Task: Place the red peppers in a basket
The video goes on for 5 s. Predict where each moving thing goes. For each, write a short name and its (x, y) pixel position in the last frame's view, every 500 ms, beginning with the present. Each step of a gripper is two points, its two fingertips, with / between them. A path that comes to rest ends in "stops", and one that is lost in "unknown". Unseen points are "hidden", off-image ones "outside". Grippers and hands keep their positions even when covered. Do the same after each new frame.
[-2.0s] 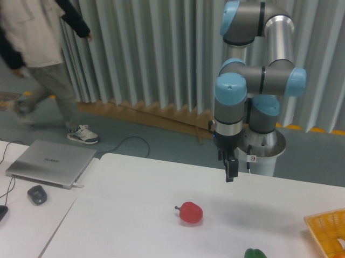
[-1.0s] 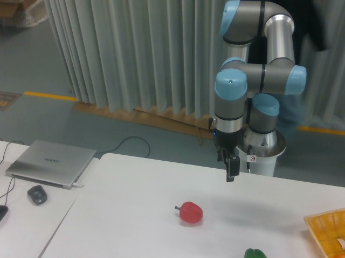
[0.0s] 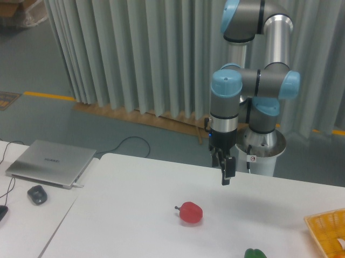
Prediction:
red bell pepper: (190, 213) (190, 213) (190, 213) (190, 213) (190, 213) (190, 213) (188, 215) (188, 217) (190, 219) (191, 221) (208, 220)
robot gripper: (225, 184)/(215, 166) (233, 182)/(222, 164) (230, 195)/(218, 176) (217, 211)/(205, 191) (206, 218)/(195, 198) (204, 219)/(193, 200) (199, 224)/(188, 205) (195, 228)/(185, 208) (196, 228)/(187, 211) (198, 227)/(189, 213) (217, 226)/(207, 213)

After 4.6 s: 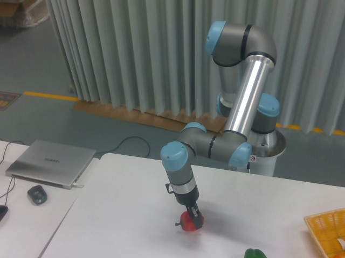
red bell pepper: (191, 221) (213, 220) (235, 219) (255, 216) (276, 214) (298, 213) (320, 219) (334, 231) (341, 235) (340, 243) (332, 238)
robot gripper: (198, 227)/(190, 213) (222, 226)/(212, 212) (246, 224)/(235, 211) (267, 221)/(255, 209) (288, 220)/(277, 206) (311, 220)/(301, 205) (334, 225)/(324, 210) (343, 233)/(332, 218) outside outside outside

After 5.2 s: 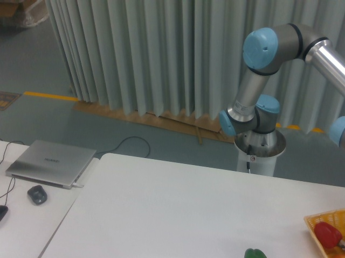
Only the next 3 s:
robot gripper: outside (344, 242)/(334, 219) (306, 225)/(295, 201) (269, 208)/(259, 184) (250, 193)/(241, 170) (246, 182)/(238, 159) (248, 178)/(240, 156)

